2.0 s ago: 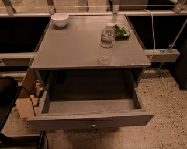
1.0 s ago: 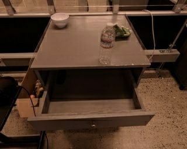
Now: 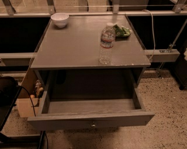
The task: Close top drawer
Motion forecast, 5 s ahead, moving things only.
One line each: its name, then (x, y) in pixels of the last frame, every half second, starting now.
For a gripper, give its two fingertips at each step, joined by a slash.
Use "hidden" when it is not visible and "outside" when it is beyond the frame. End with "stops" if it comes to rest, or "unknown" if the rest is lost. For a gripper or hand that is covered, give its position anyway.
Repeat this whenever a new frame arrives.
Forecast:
robot gripper: outside outside outside (164, 100)/(166, 96) (162, 105)/(163, 102) (155, 113)/(157, 110) (142, 120)/(145, 117) (141, 118)/(143, 115) (142, 120)/(144, 118) (143, 124)/(146, 122) (141, 127)/(144, 125)

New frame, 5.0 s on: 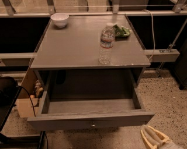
gray wooden top drawer: (92, 97) (92, 97) (92, 97) (92, 97) (92, 97) (92, 97) (92, 97) (92, 96) (91, 93) (91, 90) (91, 86)
robot gripper: (141, 127)/(144, 125) (138, 131)/(141, 129) (137, 131)/(140, 129) (135, 131)/(139, 128) (134, 130)/(137, 128) (131, 126)/(134, 124) (129, 123)/(132, 122) (127, 119)/(130, 117) (126, 115)/(129, 113) (123, 110)/(125, 109) (117, 105)/(120, 104)

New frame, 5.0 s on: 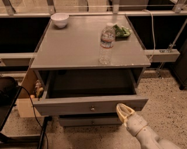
gray wooden top drawer: (91, 86) (91, 85) (91, 83) (91, 81) (91, 79) (91, 76) stops
robot gripper: (117, 105)/(120, 104) (117, 103)/(119, 101) (117, 101)/(119, 99) (116, 99)/(118, 97) (114, 95)/(116, 94) (111, 92)/(113, 91) (110, 91)/(112, 89) (111, 94)/(113, 92) (112, 98)/(114, 95) (113, 99)/(115, 97) (114, 100)/(115, 98)

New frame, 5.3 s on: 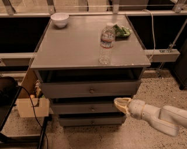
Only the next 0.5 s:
robot gripper: (114, 101)/(115, 99) (111, 112)/(124, 93)

